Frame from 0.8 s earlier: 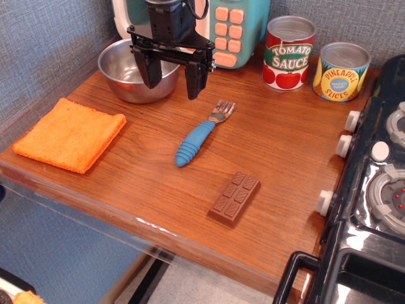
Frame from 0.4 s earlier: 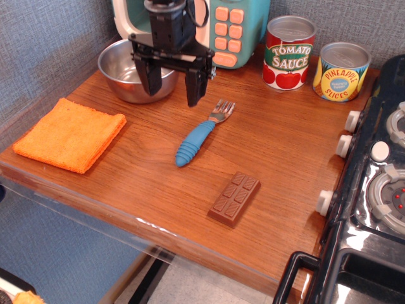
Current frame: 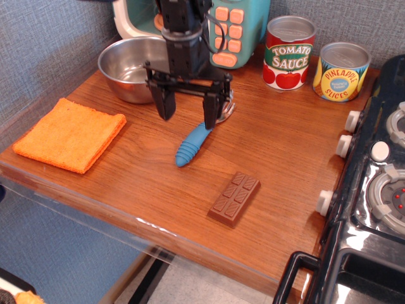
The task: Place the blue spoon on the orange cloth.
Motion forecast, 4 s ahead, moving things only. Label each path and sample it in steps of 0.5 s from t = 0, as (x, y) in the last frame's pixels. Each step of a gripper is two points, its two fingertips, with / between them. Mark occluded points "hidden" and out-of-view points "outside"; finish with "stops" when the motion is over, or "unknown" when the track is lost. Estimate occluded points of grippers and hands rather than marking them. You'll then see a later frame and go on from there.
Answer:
blue-handled fork: (202, 133) (194, 126) (185, 119) (177, 112) (111, 109) (50, 112) (62, 132) (70, 138) (70, 139)
black robot gripper: (166, 120)/(209, 129) (163, 120)/(200, 128) (160, 120)/(190, 127) (157, 120)/(180, 126) (90, 118)/(114, 125) (27, 122)/(52, 129) (38, 140)/(64, 146) (42, 139)/(74, 146) (43, 122)/(81, 129)

